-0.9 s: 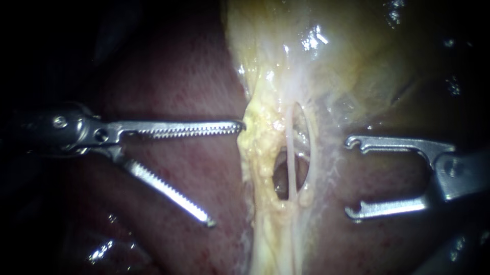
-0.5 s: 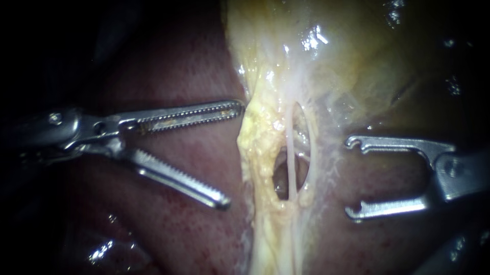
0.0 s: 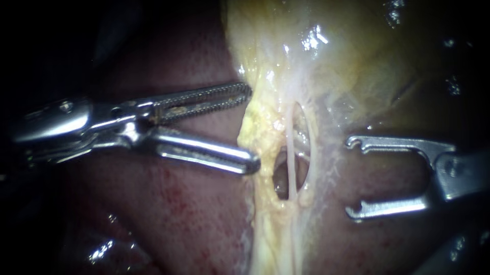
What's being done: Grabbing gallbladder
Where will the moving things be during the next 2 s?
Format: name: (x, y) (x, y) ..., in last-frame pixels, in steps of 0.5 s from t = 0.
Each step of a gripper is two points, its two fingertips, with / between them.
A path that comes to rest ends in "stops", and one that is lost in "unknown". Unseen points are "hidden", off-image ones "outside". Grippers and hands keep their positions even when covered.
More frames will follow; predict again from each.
left gripper: (250, 91)/(259, 163) (259, 89)/(268, 125) (263, 88)/(270, 100) (260, 88)/(267, 99) (259, 89)/(266, 99)

